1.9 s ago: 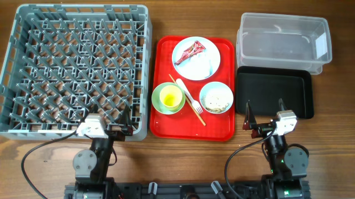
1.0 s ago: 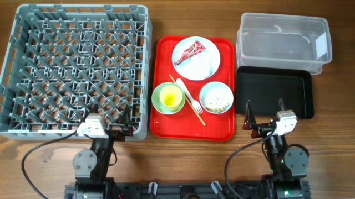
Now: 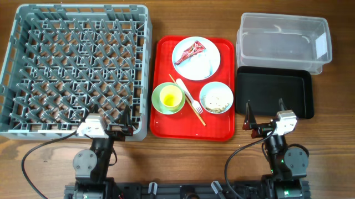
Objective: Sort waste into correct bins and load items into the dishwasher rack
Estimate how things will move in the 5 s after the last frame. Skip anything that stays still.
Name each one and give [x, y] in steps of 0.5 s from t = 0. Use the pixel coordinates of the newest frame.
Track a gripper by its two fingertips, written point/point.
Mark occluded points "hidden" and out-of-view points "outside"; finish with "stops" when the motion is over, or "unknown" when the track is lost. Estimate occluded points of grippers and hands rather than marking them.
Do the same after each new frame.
crumpled white napkin: [202, 65] [202, 65] [202, 65] [202, 65] [202, 65] [202, 65] [203, 64] hidden hidden [261, 45] [261, 45]
robot's left gripper: [98, 105]/[126, 106] [98, 105]/[126, 106] [92, 105]/[122, 105] [93, 104]/[123, 100] stops
robot's right gripper: [248, 103]/[278, 99] [248, 103]/[278, 99] [250, 100]/[279, 99] [245, 79]/[275, 79] [230, 58]/[258, 56] [200, 39]/[226, 35] [197, 69]/[210, 68] [228, 42]/[228, 42] [220, 19]/[246, 27] [177, 44]/[201, 52] [181, 52]/[202, 60]

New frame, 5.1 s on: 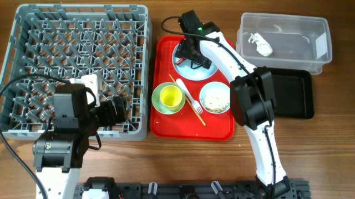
red wrapper: [190, 53] [198, 62] [242, 50] [247, 45] stops
light blue bowl: [216, 98] [216, 98] [216, 98] [216, 98] [216, 98] [216, 98] [216, 97] [242, 74] [253, 80] [267, 73] [264, 71]
rice and food scraps: [216, 101] [216, 101] [216, 101] [216, 101] [216, 101] [216, 101] [215, 101] [245, 78] [258, 92] [270, 97] [270, 97]
robot's right gripper: [183, 56]/[203, 63] [199, 62]/[199, 63] [259, 28]/[277, 37] [258, 58]/[280, 65] [205, 84]/[227, 84] [191, 95]/[203, 97] [200, 96]/[200, 96] [229, 70]/[230, 70] [252, 75]/[252, 75] [272, 63]/[272, 64] [272, 61]/[272, 61]

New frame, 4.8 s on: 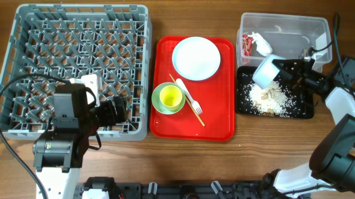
light blue bowl: [268, 71] [257, 71] [241, 66] [242, 67] [242, 67] [248, 71] [250, 62] [220, 57] [191, 60] [193, 60] [195, 61]
robot's right gripper: [273, 62]/[273, 62] [260, 65]/[260, 65] [230, 66]/[230, 66] [209, 38]/[210, 38] [219, 49]/[220, 49] [254, 69]/[254, 69] [246, 74]/[246, 74] [198, 45]/[199, 45] [181, 71]/[185, 69] [181, 70]/[195, 65] [177, 98]/[185, 97]

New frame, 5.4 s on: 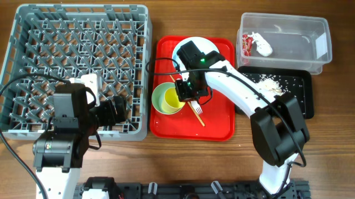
yellow cup: [174, 98] [171, 82] [167, 69] [160, 78] [159, 79] [158, 80] [155, 79] [156, 76] [156, 75] [150, 74] [125, 83]
robot's left gripper: [95, 103]/[125, 100] [115, 85]/[141, 86] [152, 71]/[163, 91] [154, 72]/[162, 92] [154, 72]/[162, 92] [154, 72]/[162, 92] [154, 73]/[162, 92] [154, 73]/[162, 91] [154, 72]/[161, 88] [147, 70]/[157, 79] [105, 93]/[120, 91]
robot's right gripper: [182, 99]/[182, 99] [185, 64]/[185, 64] [176, 69]/[176, 69] [167, 78]/[167, 78] [167, 79]/[167, 79] [163, 82]/[163, 82] [163, 79]/[163, 79] [164, 77]/[164, 77] [164, 77]/[164, 77] [168, 72]/[171, 73] [219, 76]/[230, 78]

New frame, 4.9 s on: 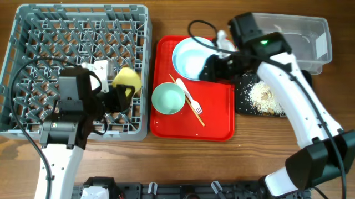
yellow cup: [126, 82] [118, 89] [109, 97] [100, 104] [96, 104] stops
robot's left gripper: [116, 91]/[130, 90] [82, 100]/[97, 94] [91, 107]/[105, 102] [91, 109]/[105, 104] [87, 110]/[101, 104] [79, 109]/[107, 98] [129, 68]/[154, 65] [176, 103]/[190, 109] [182, 106]/[182, 106] [159, 54]/[159, 54] [115, 42]/[115, 42]
robot's right gripper: [203, 77]/[213, 79] [244, 76]/[256, 78] [244, 77]/[257, 78] [244, 77]/[257, 79] [244, 77]/[257, 79] [244, 77]/[257, 79] [254, 68]/[282, 78] [267, 71]/[294, 84] stops

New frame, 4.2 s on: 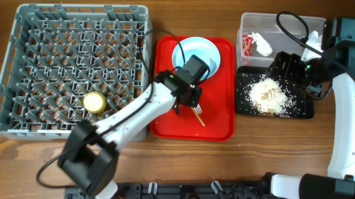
light blue bowl: [195, 62] [195, 62] [195, 62] [195, 62] [195, 62] [195, 62] [181, 60] [150, 35] [127, 31] [115, 40] hidden
light blue plate: [196, 58] [196, 58] [196, 58] [196, 58] [196, 58] [196, 58] [182, 61] stops
robot's left gripper: [189, 96]/[189, 96] [127, 35]/[127, 35] [106, 45]/[106, 44] [73, 69]/[74, 53] [122, 25]/[147, 19] [198, 58]/[221, 66] [201, 73]/[201, 73] [166, 29]/[166, 29] [131, 24]/[131, 24] [98, 35]/[101, 22] [93, 39]/[111, 24]
robot's right gripper: [266, 73]/[294, 85] [266, 73]/[294, 85] [266, 72]/[294, 84] [267, 73]/[294, 85] [269, 79]/[297, 92] [273, 81]/[303, 95] stops

